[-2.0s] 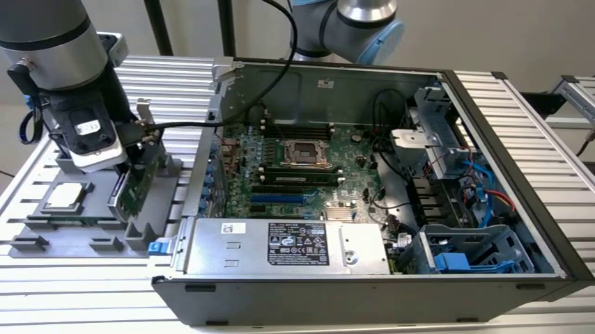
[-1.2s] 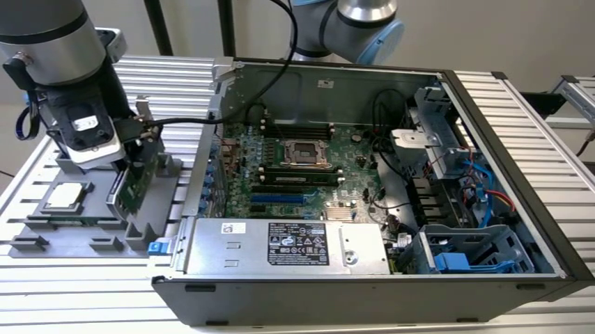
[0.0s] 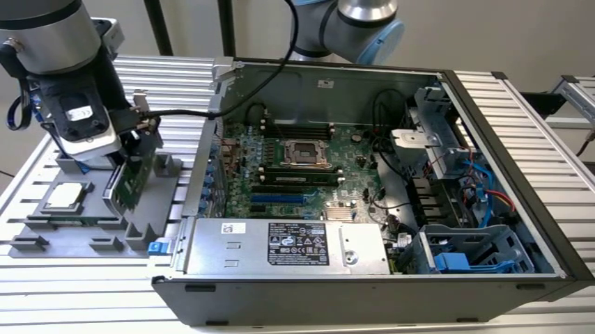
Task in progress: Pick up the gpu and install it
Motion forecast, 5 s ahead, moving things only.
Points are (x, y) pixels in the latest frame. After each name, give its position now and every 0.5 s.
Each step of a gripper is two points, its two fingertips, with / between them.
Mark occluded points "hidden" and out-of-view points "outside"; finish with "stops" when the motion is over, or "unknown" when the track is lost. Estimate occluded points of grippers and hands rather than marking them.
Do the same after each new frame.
green graphics card: (132, 175) (132, 173) (131, 172) (130, 170) (128, 169) (127, 166) (127, 164) (126, 162) (124, 160) (123, 157) (122, 155)
gripper: (133, 167)/(133, 167) (132, 165)/(132, 165) (131, 164)/(131, 164) (130, 162)/(130, 162) (129, 160)/(129, 160) (129, 158)/(129, 158) (128, 156)/(128, 156) (127, 154)/(127, 154) (126, 152)/(126, 152) (124, 150)/(124, 150) (123, 147)/(123, 147)

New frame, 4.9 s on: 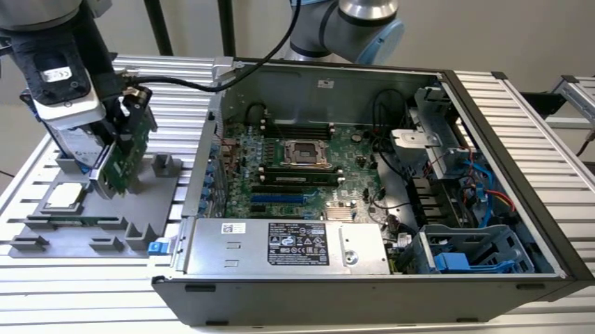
green graphics card: (122, 156) (121, 153) (119, 150) (118, 148) (117, 145) (115, 142) (114, 140) (113, 137) (113, 135) stops
gripper: (123, 148)/(123, 148) (122, 145)/(122, 145) (121, 143)/(121, 143) (120, 140)/(120, 140) (118, 138)/(118, 138) (117, 135)/(117, 135) (116, 133)/(116, 133) (115, 130)/(115, 130) (113, 128)/(113, 128) stops

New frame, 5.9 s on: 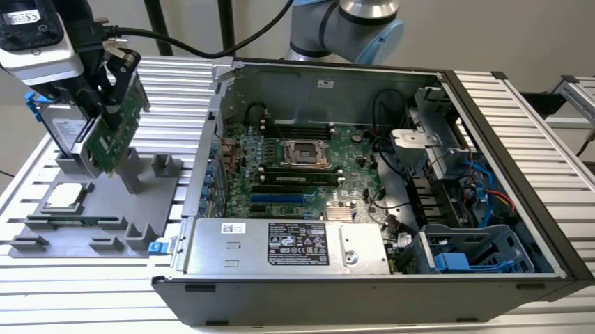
green graphics card: (110, 129) (109, 127) (108, 126) (107, 124) (105, 121) (104, 117) (102, 114) (100, 111) (99, 108) stops
gripper: (110, 122)/(110, 122) (110, 121)/(110, 121) (109, 119)/(109, 119) (108, 117)/(108, 117) (106, 114)/(106, 114) (105, 111)/(105, 111) (103, 107)/(103, 107) (101, 104)/(101, 104) (99, 100)/(99, 100) stops

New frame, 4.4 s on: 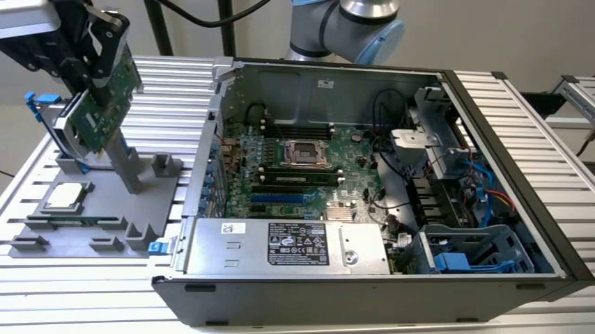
green graphics card: (98, 106) (98, 106) (98, 106) (100, 106) (102, 106) (105, 106) (107, 106) (109, 106) (112, 106) (116, 106) (119, 106)
gripper: (98, 99)/(98, 99) (99, 98)/(99, 98) (100, 98)/(100, 98) (102, 98)/(102, 98) (104, 98)/(104, 98) (106, 98)/(106, 98) (108, 98)/(108, 98) (111, 98)/(111, 98) (114, 98)/(114, 98) (118, 98)/(118, 98) (121, 98)/(121, 98)

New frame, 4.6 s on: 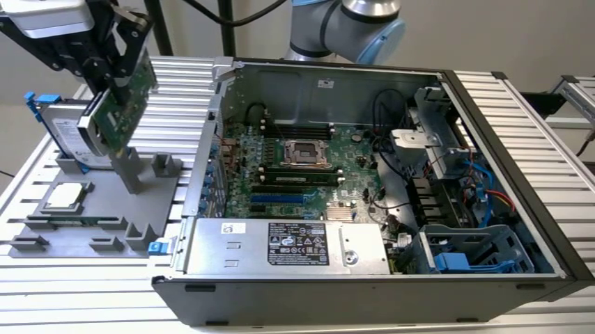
green graphics card: (116, 106) (120, 106) (124, 106) (128, 106) (131, 106) (135, 106) (139, 106) (142, 106) (145, 106) (148, 106) (151, 106)
gripper: (118, 98)/(118, 98) (122, 98)/(122, 98) (125, 98)/(125, 98) (129, 98)/(129, 98) (134, 98)/(134, 98) (138, 98)/(138, 98) (141, 97)/(141, 97) (145, 97)/(145, 97) (148, 97)/(148, 97) (151, 97)/(151, 97) (154, 97)/(154, 97)

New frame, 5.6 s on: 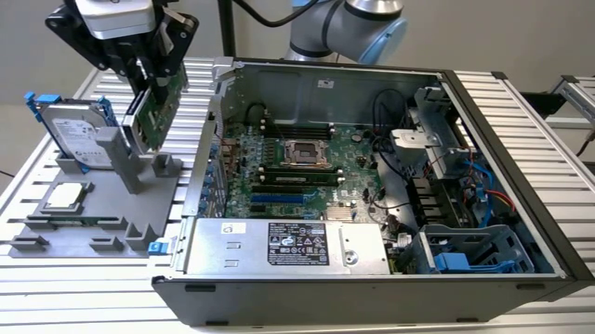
green graphics card: (154, 106) (157, 106) (160, 106) (162, 106) (166, 106) (169, 106) (173, 106) (176, 106) (179, 106) (182, 106) (185, 106)
gripper: (157, 97)/(157, 97) (160, 97)/(160, 97) (163, 97)/(163, 97) (166, 97)/(166, 97) (169, 97)/(169, 97) (173, 97)/(173, 97) (177, 97)/(177, 97) (180, 96)/(180, 96) (183, 96)/(183, 96) (187, 96)/(187, 96) (190, 96)/(190, 96)

